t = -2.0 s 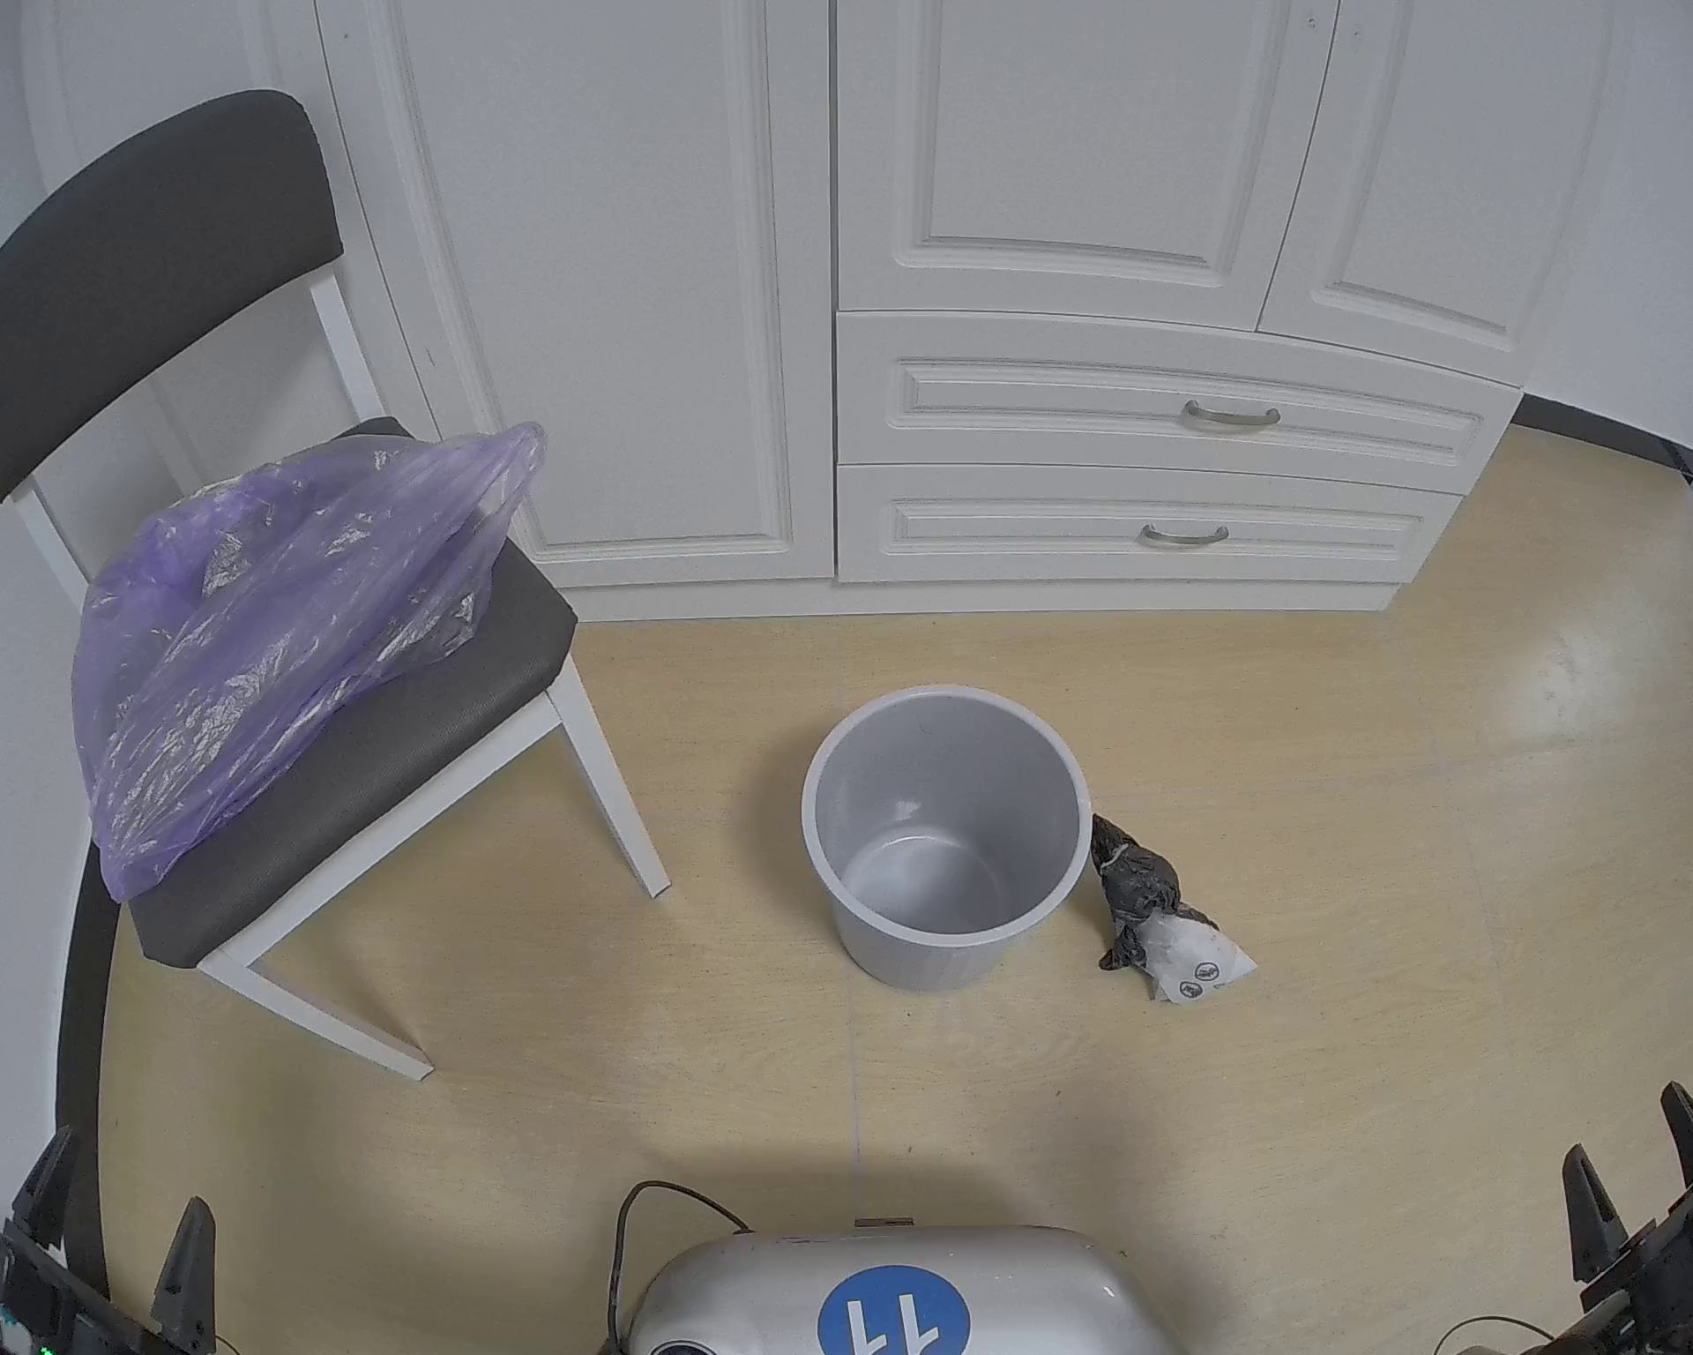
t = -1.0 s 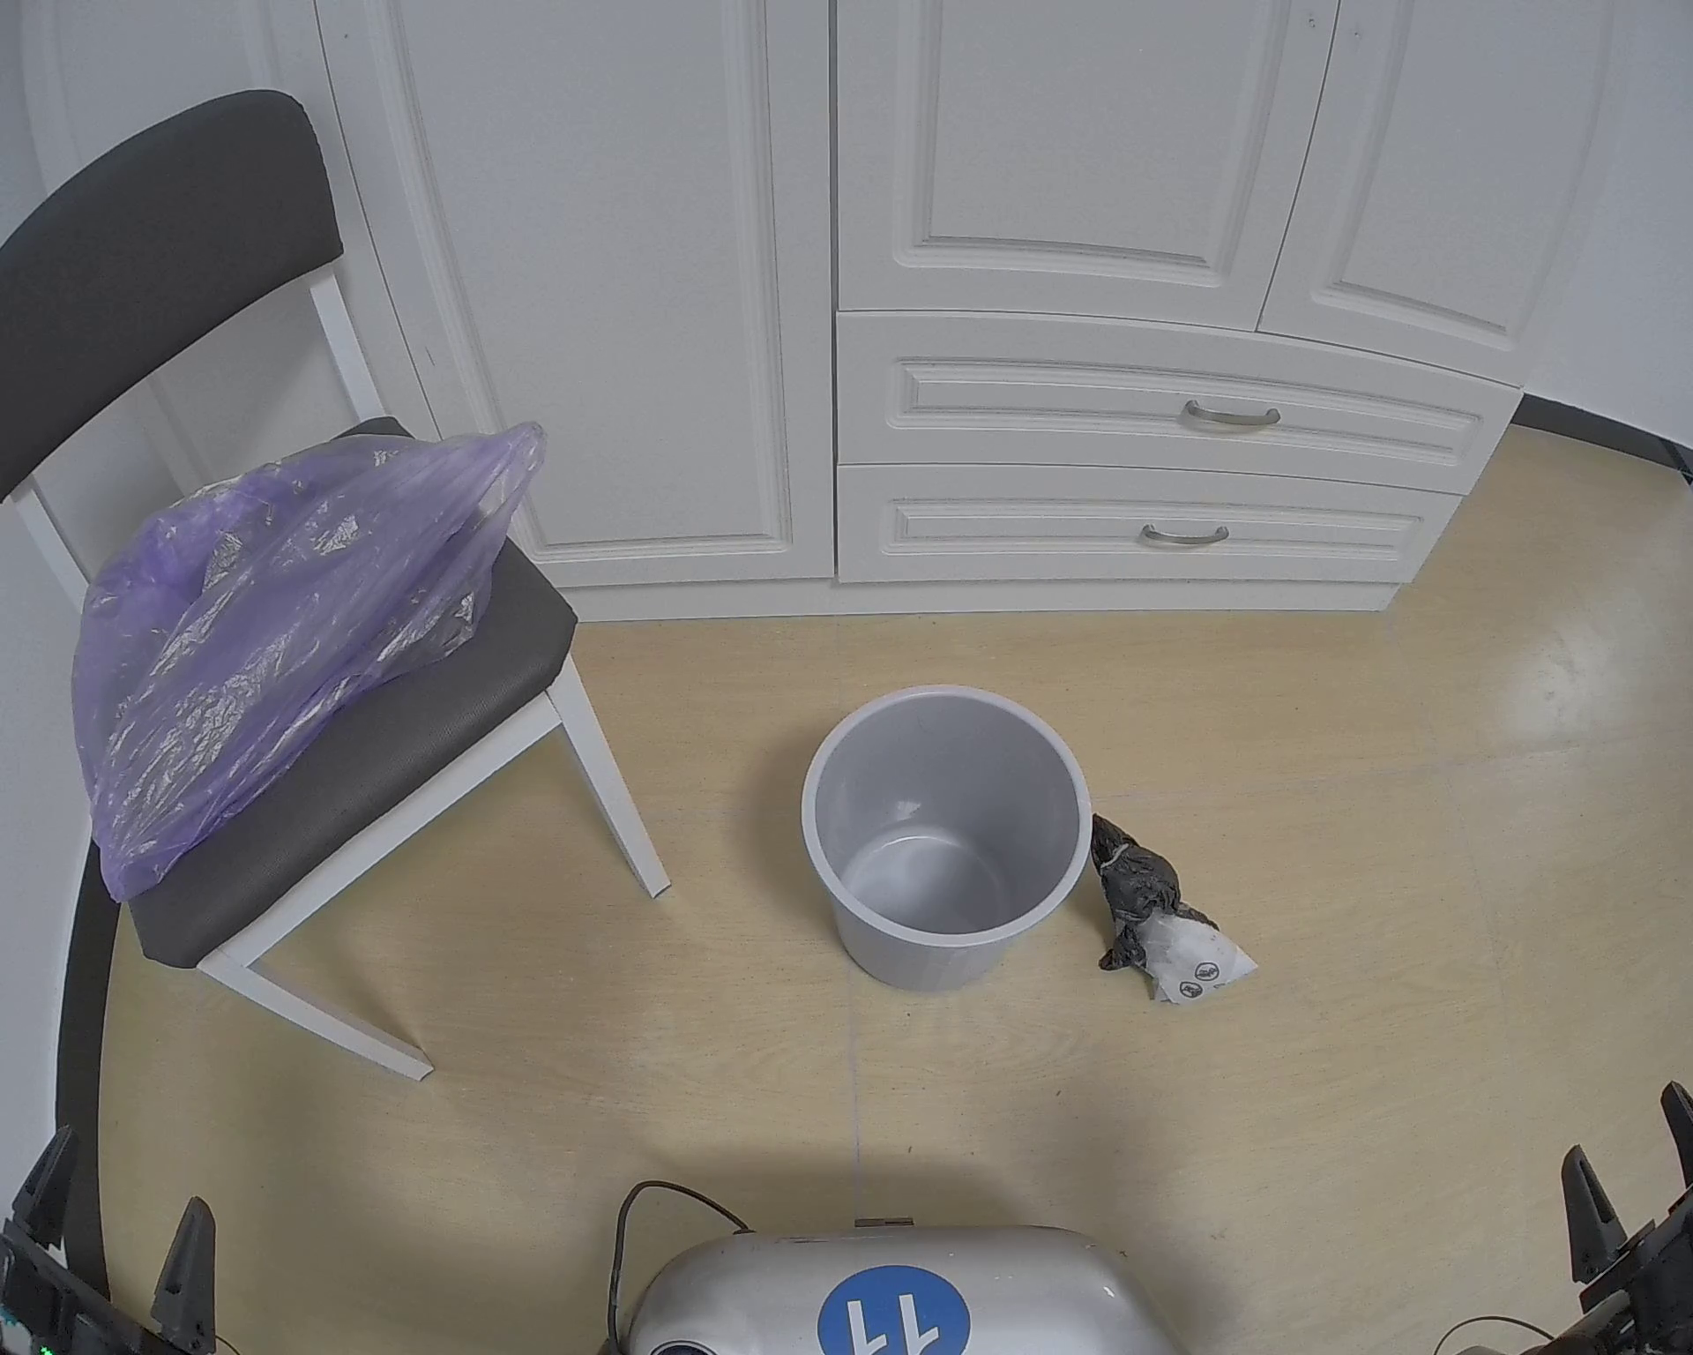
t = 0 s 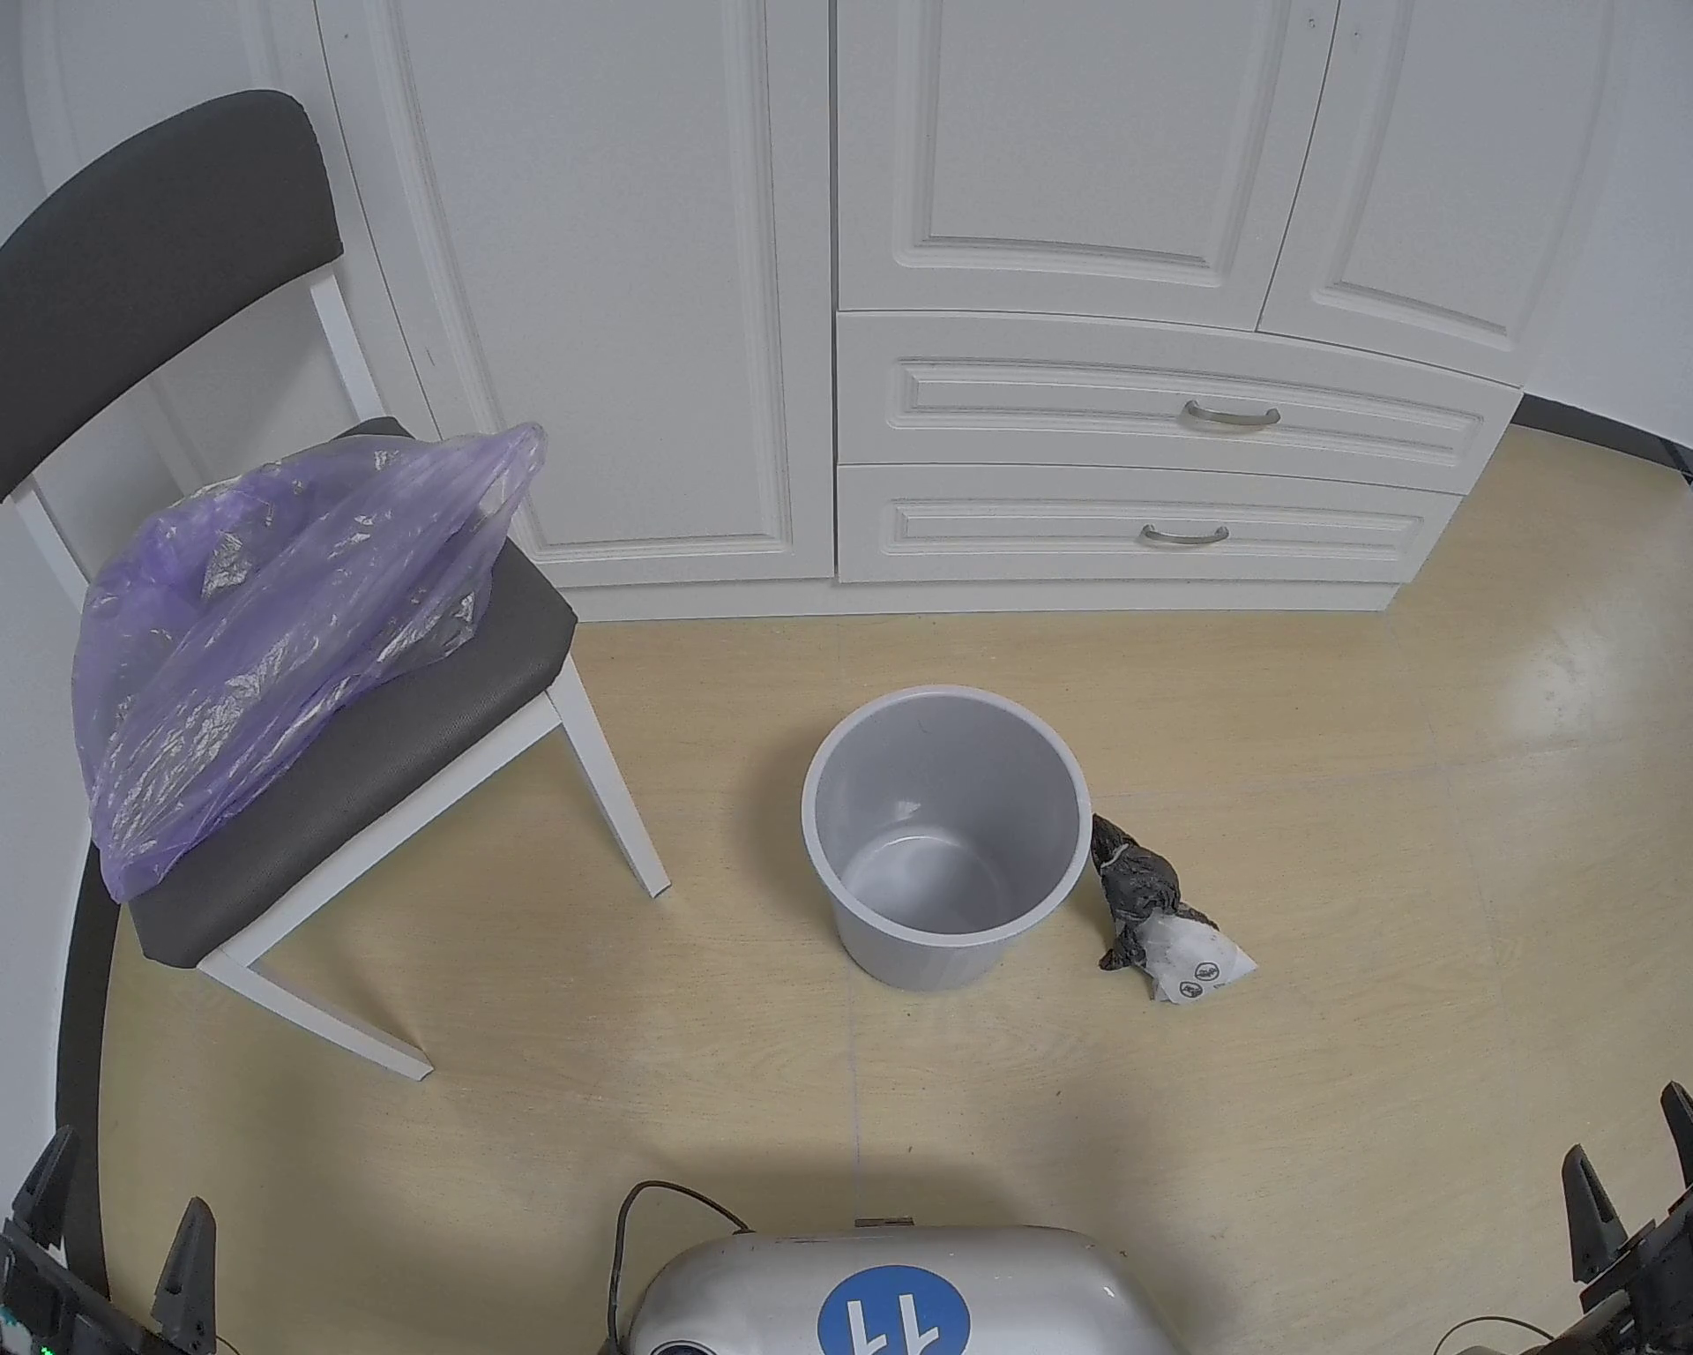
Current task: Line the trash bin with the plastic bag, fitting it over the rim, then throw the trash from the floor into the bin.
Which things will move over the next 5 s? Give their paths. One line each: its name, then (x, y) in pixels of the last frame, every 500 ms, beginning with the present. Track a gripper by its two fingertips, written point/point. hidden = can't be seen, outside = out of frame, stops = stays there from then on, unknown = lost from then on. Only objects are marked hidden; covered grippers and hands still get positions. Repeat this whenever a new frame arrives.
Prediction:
robot's left gripper: (79, 1140)/(204, 1207) (73, 1139)/(196, 1200) (74, 1139)/(197, 1201) (67, 1139)/(184, 1190) (1, 1092)/(94, 1137) outside/(35, 1091) outside/(27, 927) outside/(67, 803) outside/(87, 752) outside/(94, 732) outside/(74, 715)
robot's right gripper: (1575, 1153)/(1667, 1093) (1576, 1152)/(1668, 1092) (1574, 1155)/(1668, 1091) (1577, 1151)/(1668, 1092) (1582, 1146)/(1672, 1084) (1659, 1050)/outside (1682, 896)/outside (1668, 705)/outside (1606, 639)/(1673, 651) (1581, 633)/(1650, 650) (1551, 618)/(1631, 639)

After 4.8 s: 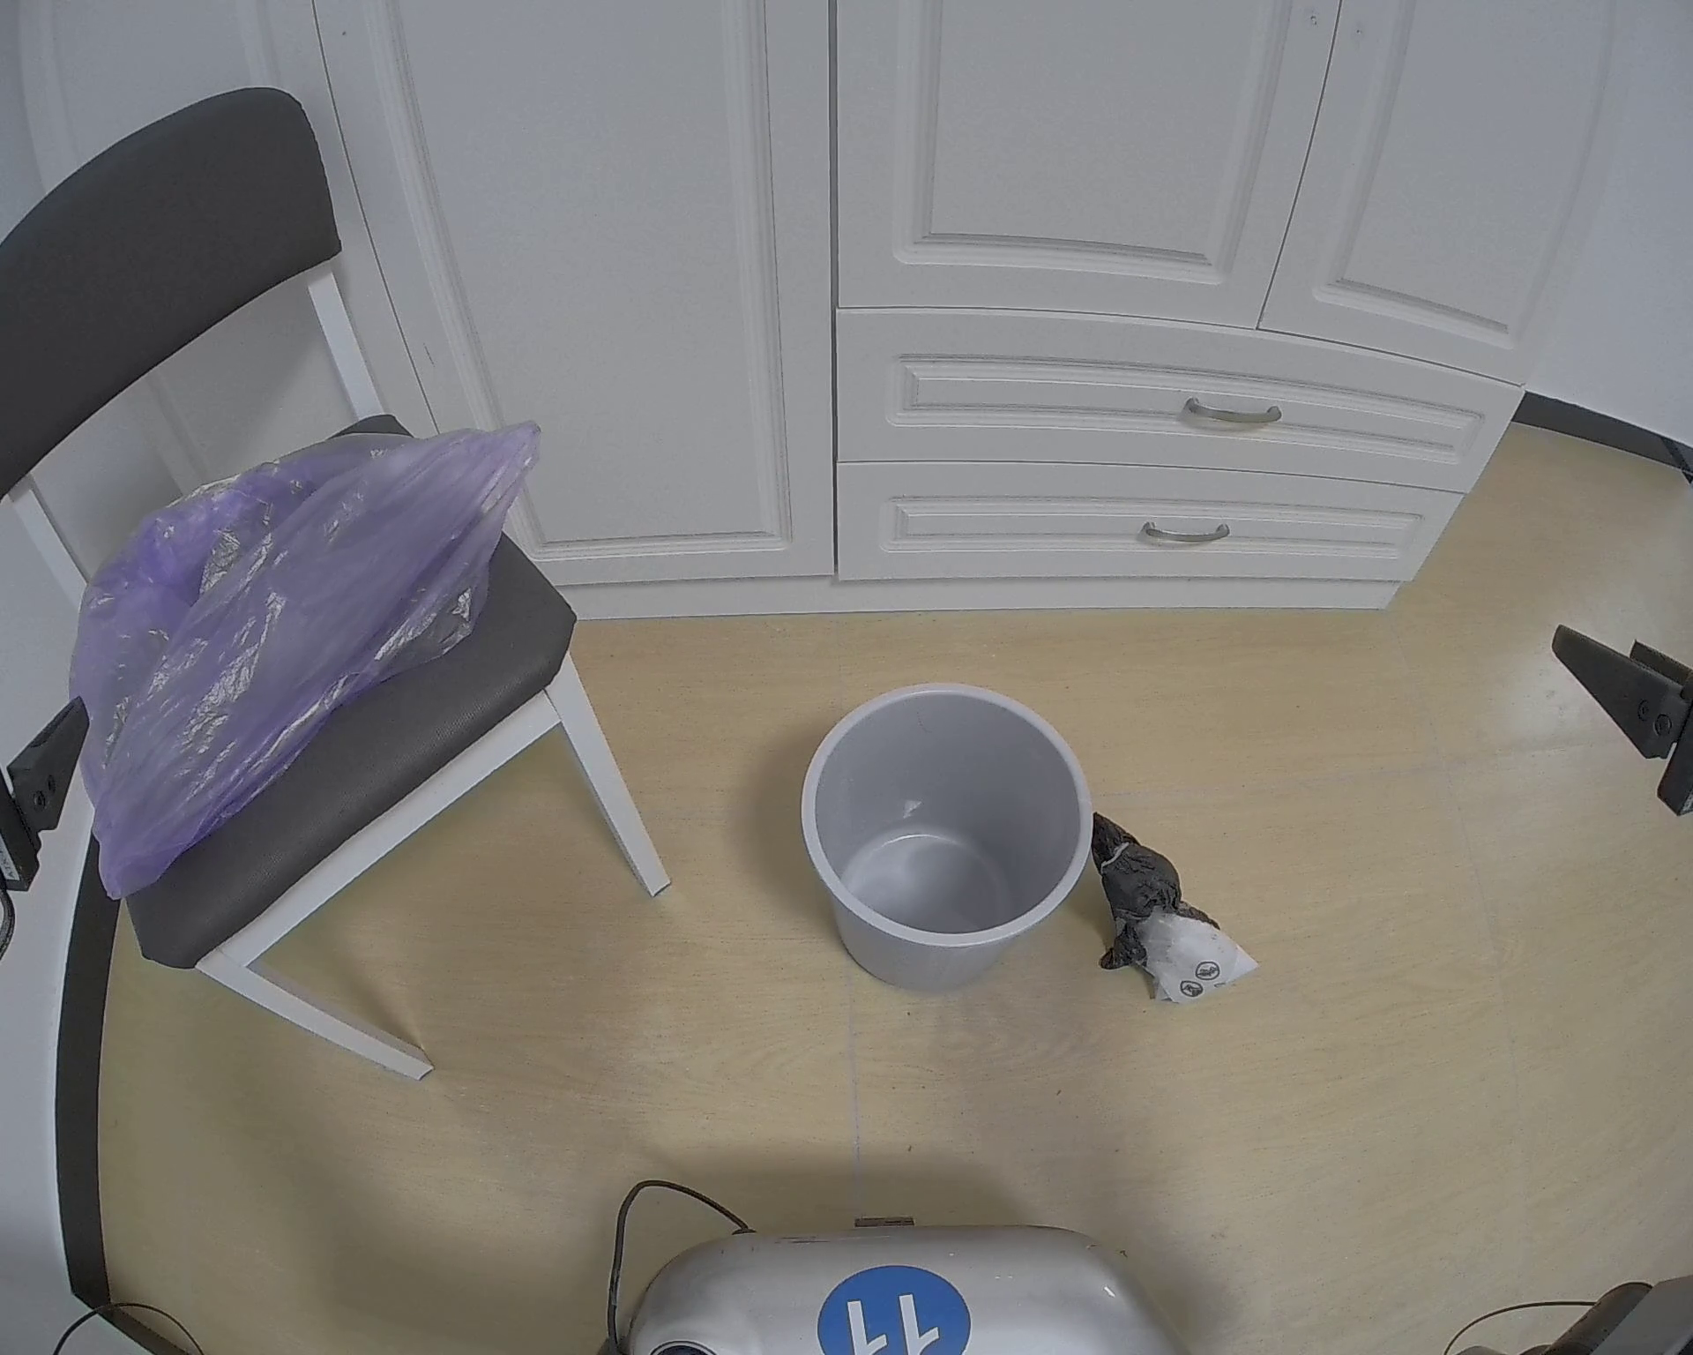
robot's left gripper: outside/(81, 716) outside/(68, 684) outside/(72, 665) outside/(69, 678) outside/(81, 648) (29, 829)/(136, 829) (51, 842)/(155, 838) (45, 842)/(143, 831) (0, 792)/(85, 765) (13, 799)/(88, 778) (17, 849)/(92, 835)
robot's right gripper: (1562, 639)/(1635, 653) (1515, 604)/(1605, 630) (1498, 615)/(1592, 639) (1503, 612)/(1597, 636) (1506, 606)/(1599, 632) (1502, 627)/(1598, 652) (1471, 662)/(1570, 685) (1470, 653)/(1568, 682) (1476, 639)/(1571, 673) (1468, 652)/(1564, 683) (1463, 663)/(1560, 690)

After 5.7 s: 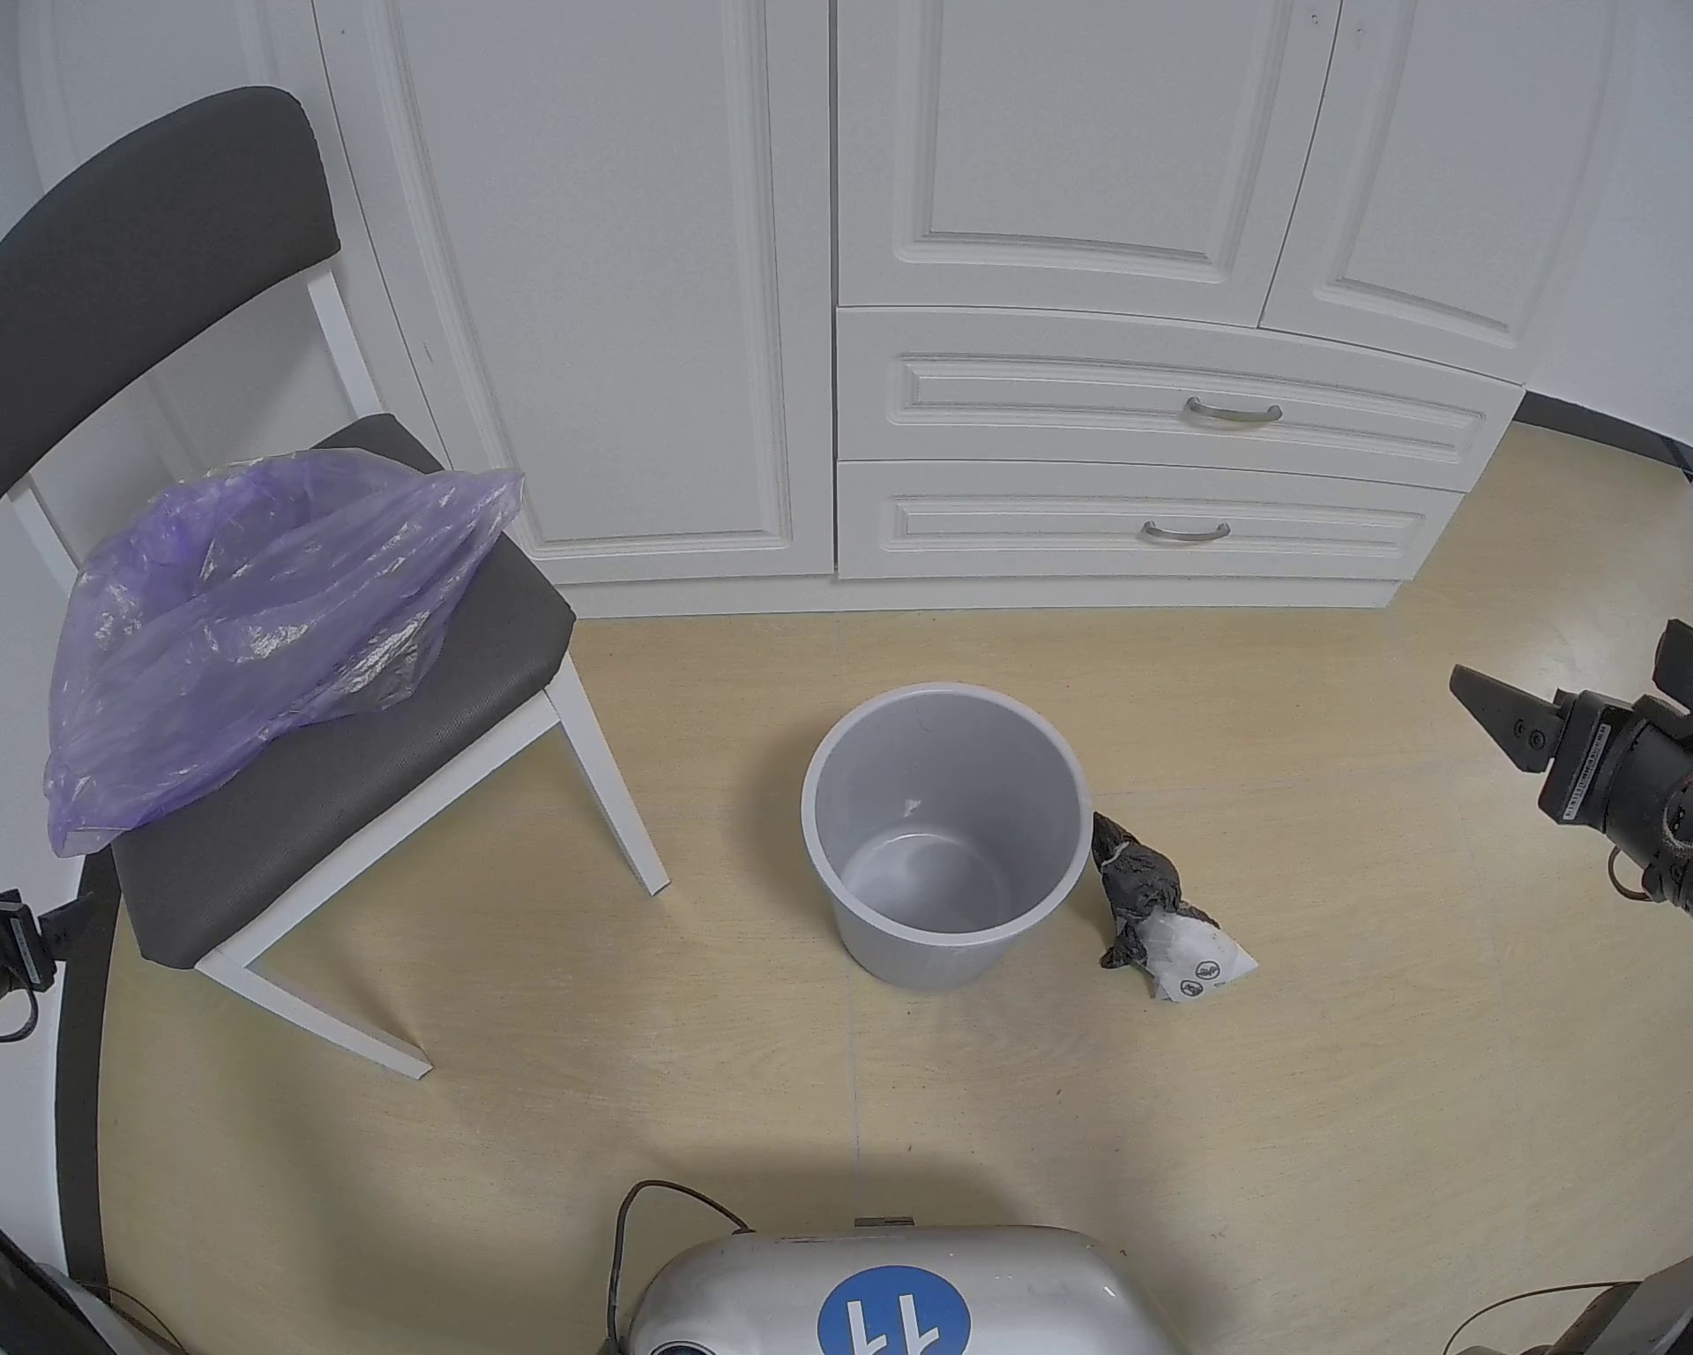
robot's left gripper: (18, 903)/(91, 905) (41, 899)/(96, 863) (42, 874)/(93, 833) (52, 843)/(106, 798) (40, 769)/(93, 705) outside/(57, 662) outside/(60, 745) (15, 845)/(91, 861) (18, 860)/(92, 867) (5, 802)/(66, 761) (24, 820)/(83, 781)
robot's right gripper: (1460, 677)/(1557, 700) (1458, 679)/(1555, 701) (1462, 672)/(1558, 696) (1470, 665)/(1565, 690) (1472, 663)/(1567, 688) (1445, 697)/(1544, 714) (1411, 732)/(1516, 739) (1368, 778)/(1478, 776) (1348, 797)/(1461, 792) (1344, 801)/(1458, 796) (1336, 809)/(1450, 802)

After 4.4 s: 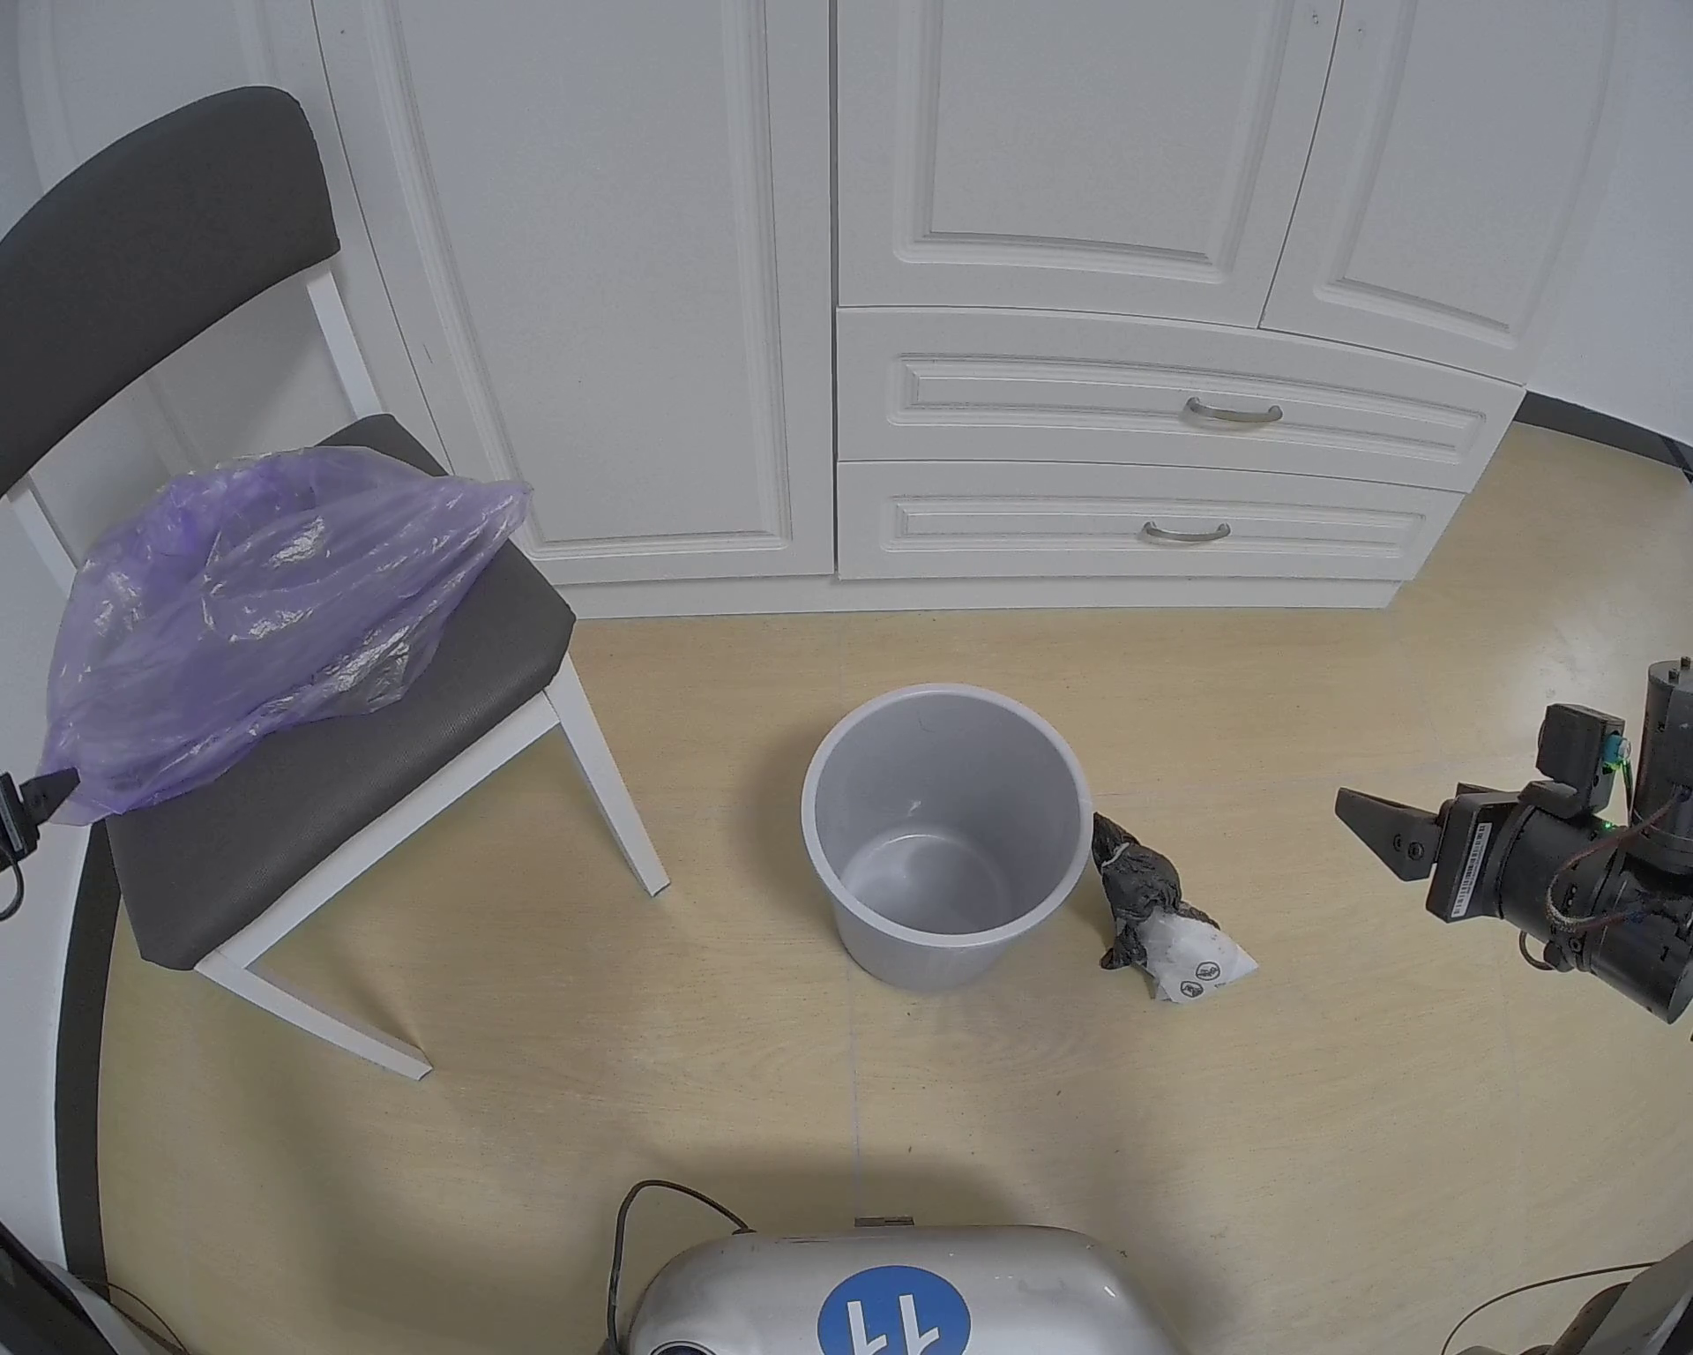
purple plastic bag: (259, 614) (264, 603) (254, 601) (272, 580) (341, 529) (392, 525) (483, 526) (585, 550) (663, 609) (743, 711) (763, 797)
robot's left gripper: (11, 819)/(72, 781) (19, 815)/(79, 777) (51, 788)/(72, 772) (82, 763)/(85, 761) (179, 734)/(183, 733) (316, 672)/(321, 671) (483, 580)/(491, 580) (566, 581)/(576, 582) (551, 572)/(561, 573) (569, 605)/(580, 607) (550, 635)/(561, 640)
robot's right gripper: (1346, 799)/(1459, 794) (1336, 809)/(1450, 802) (1336, 808)/(1450, 801) (1349, 791)/(1461, 786) (1380, 779)/(1491, 767) (1402, 791)/(1511, 770) (1397, 790)/(1506, 766) (1403, 782)/(1511, 759) (1398, 776)/(1506, 749) (1396, 775)/(1504, 748) (1384, 789)/(1493, 759)

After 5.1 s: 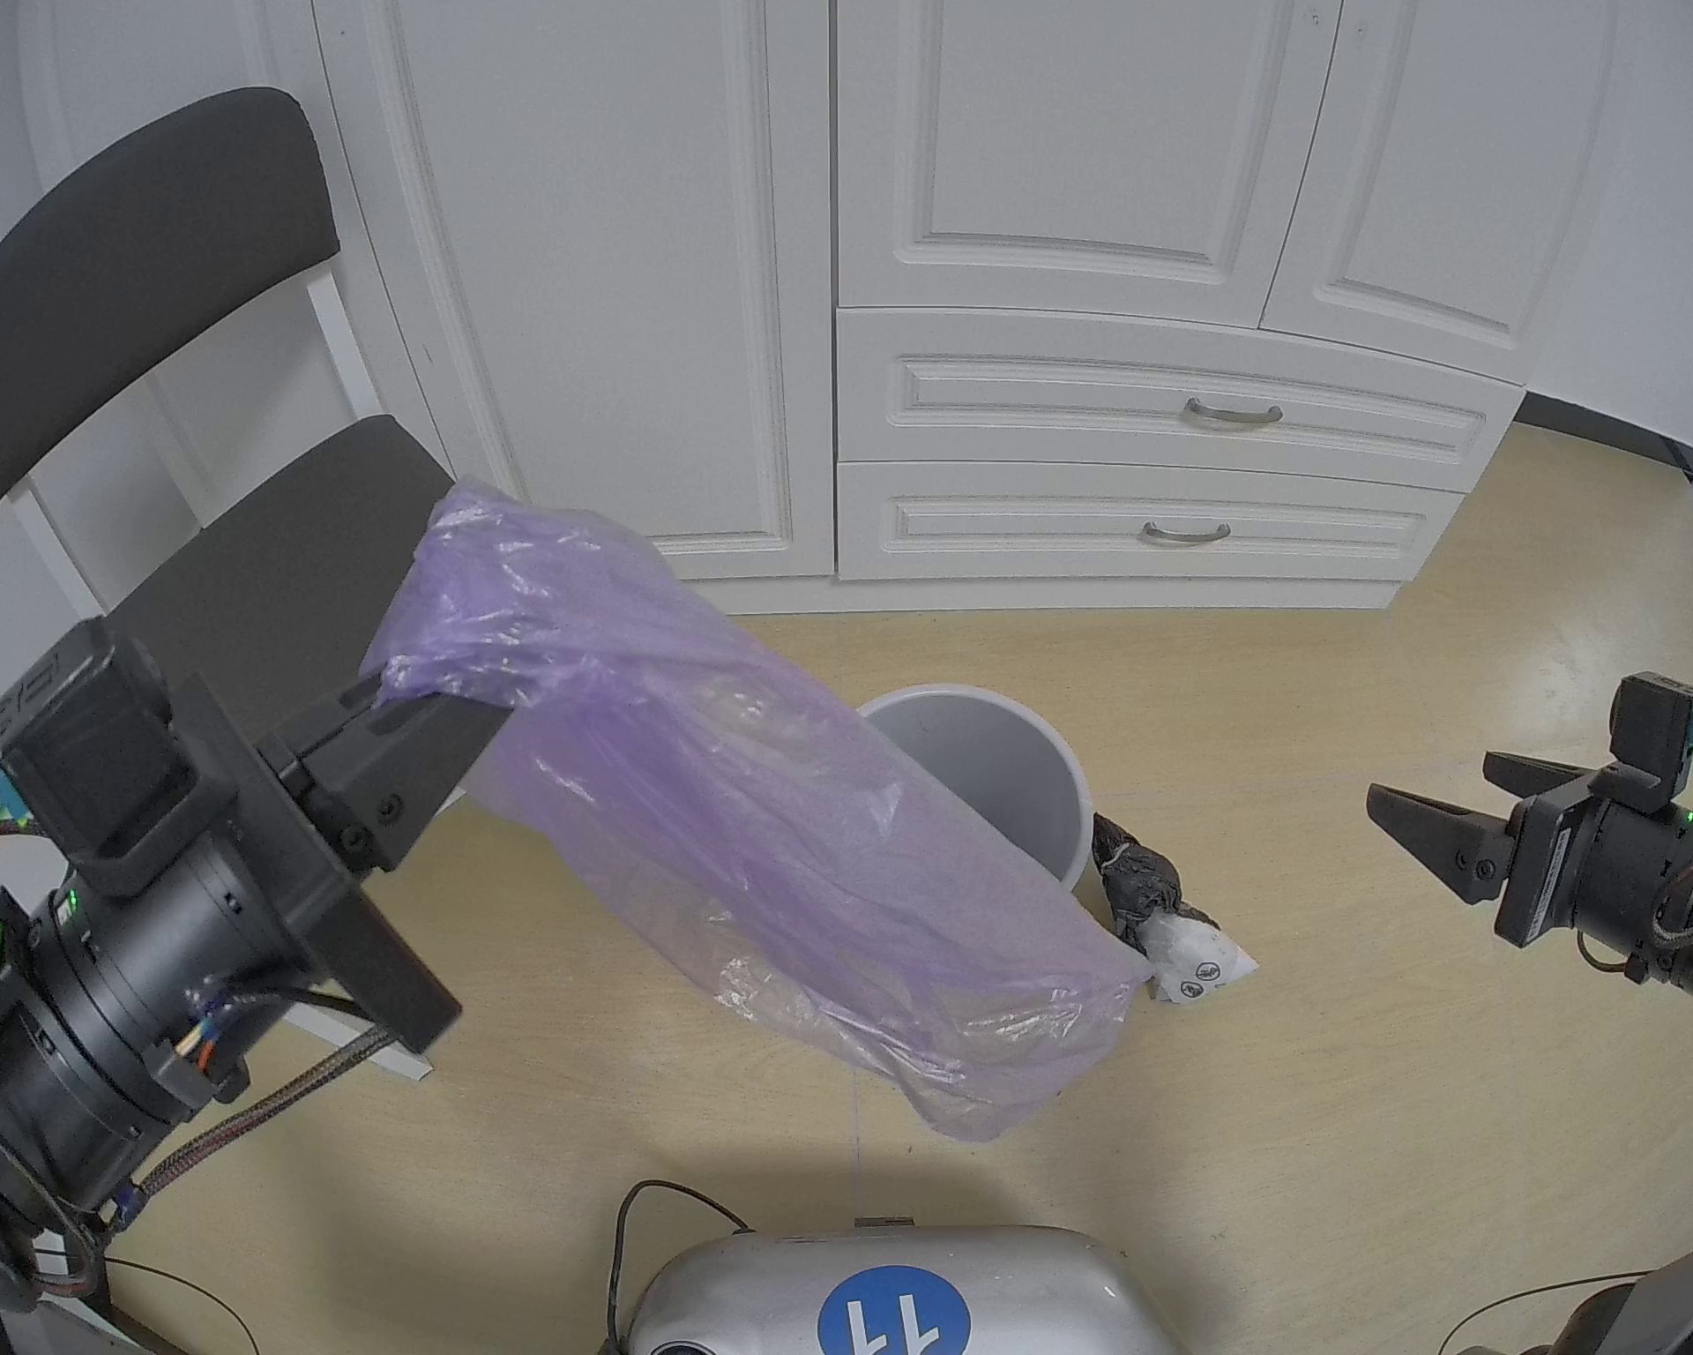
purple plastic bag: (765, 812) (765, 845) (772, 848) (783, 788) (754, 704) (725, 679) (712, 694) (692, 703) (702, 712) (791, 779) (893, 855)
robot's left gripper: (535, 636)/(546, 642) (601, 679)/(614, 685) (657, 672)/(670, 678) (643, 580)/(657, 584) (556, 471)/(569, 472) (496, 466)/(507, 467) (484, 457)/(496, 459) (464, 411)/(474, 411) (466, 424)/(477, 424) (572, 631)/(584, 636) (603, 737)/(615, 742)
robot's right gripper: (1378, 796)/(1488, 764) (1350, 810)/(1464, 773) (1271, 786)/(1394, 748) (1203, 937)/(1329, 867) (1182, 1050)/(1303, 943) (1170, 934)/(1297, 868) (1112, 919)/(1240, 872) (1033, 972)/(1139, 948) (1042, 943)/(1103, 932) (1108, 916)/(1113, 916) (1187, 848)/(1193, 847)

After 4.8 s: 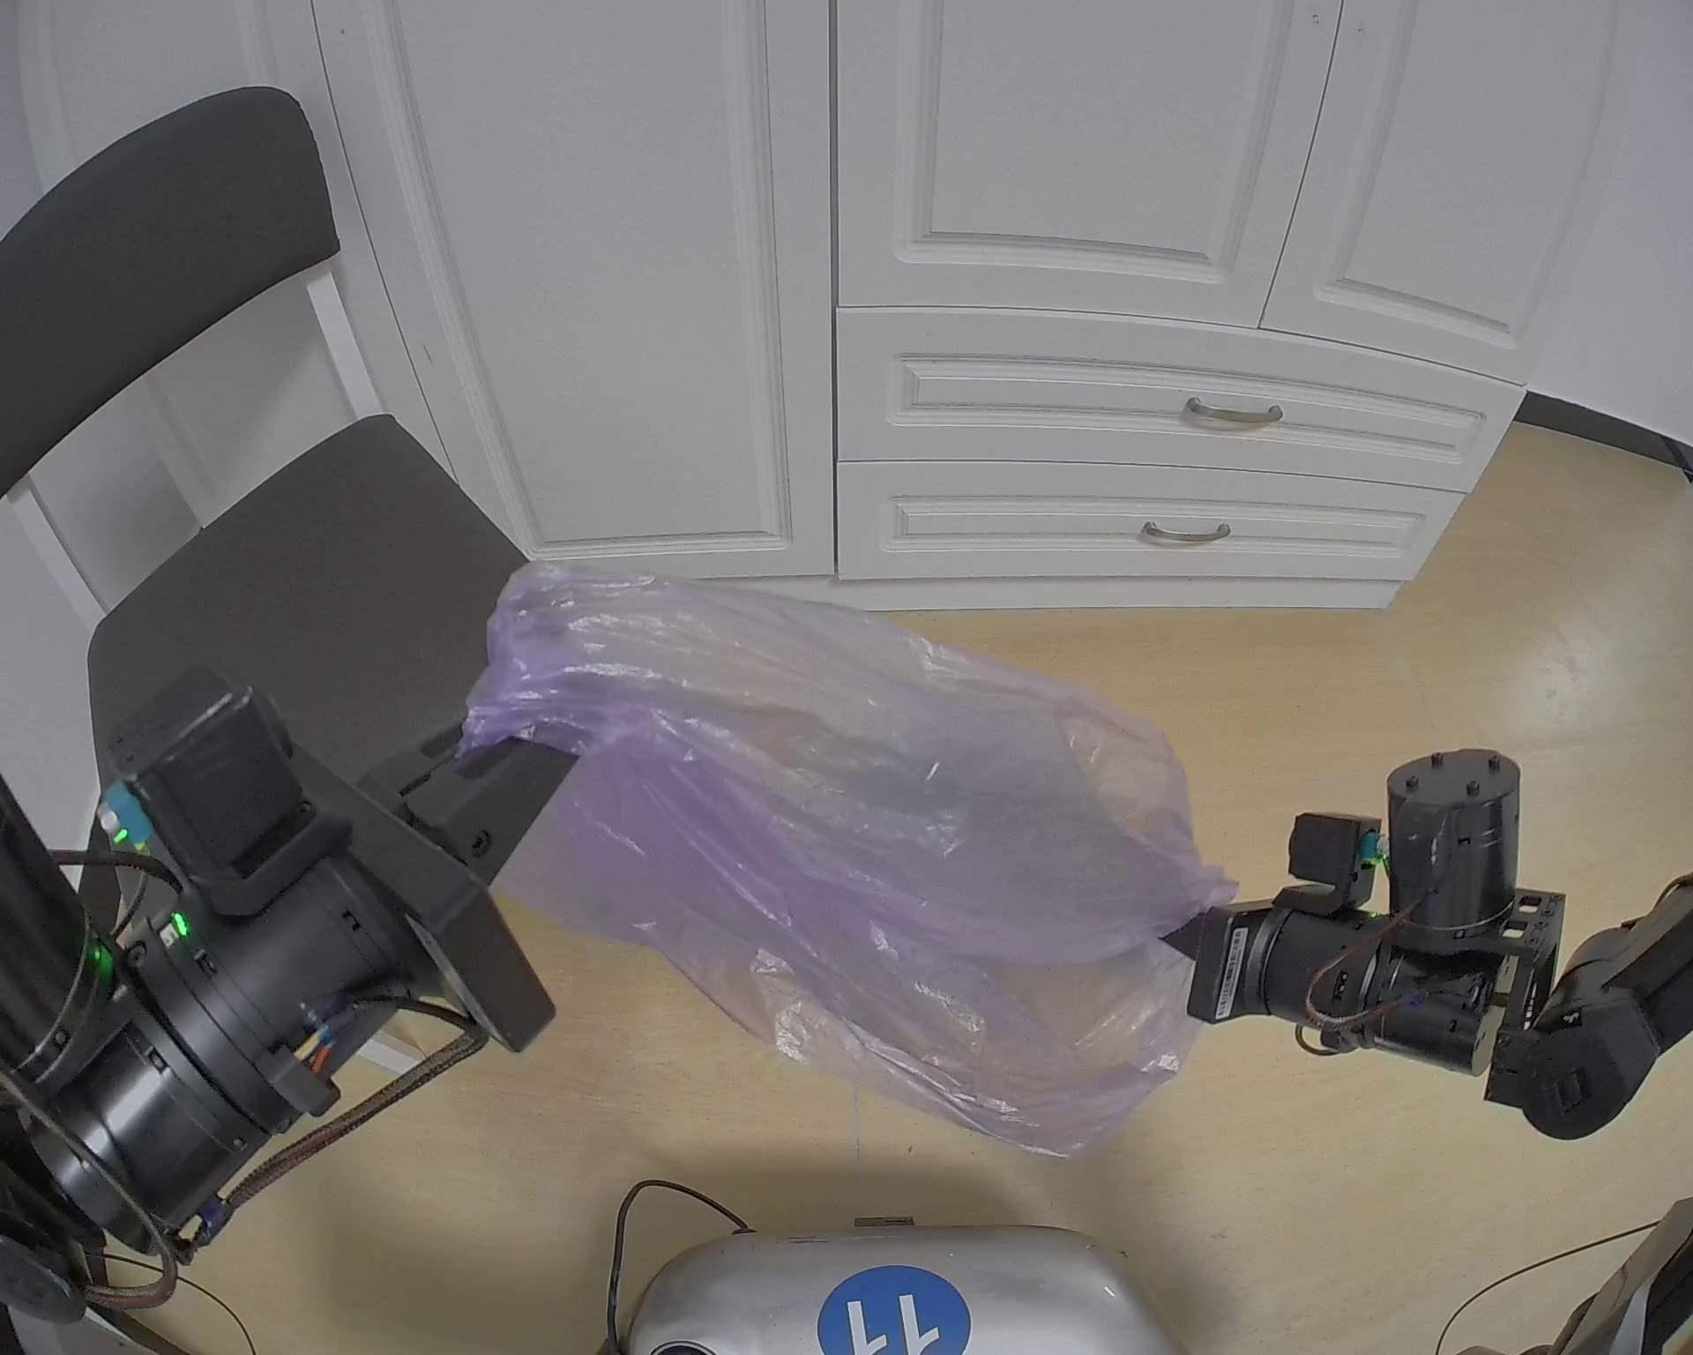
purple plastic bag: (860, 834) (931, 880) (985, 912) (993, 909) (966, 846) (946, 828) (942, 848) (964, 818) (1005, 761) (1001, 730) (971, 795)
robot's left gripper: (587, 700)/(599, 705) (631, 787)/(642, 791) (650, 794)/(661, 796) (648, 812)/(658, 814) (632, 800)/(641, 802) (594, 758)/(602, 758) (599, 743)/(607, 743) (628, 740)/(637, 741) (807, 657)/(815, 660) (911, 660)/(921, 660) (920, 705)/(929, 704)
robot's right gripper: (1150, 920)/(1156, 919) (1223, 822)/(1229, 821) (1253, 791)/(1260, 789) (1273, 795)/(1280, 793) (1312, 781)/(1319, 779) (1331, 827)/(1337, 825) (1343, 858)/(1349, 856) (1336, 830)/(1342, 827) (1246, 658)/(1251, 653) (1087, 689)/(1093, 687) (1021, 771)/(1027, 769)

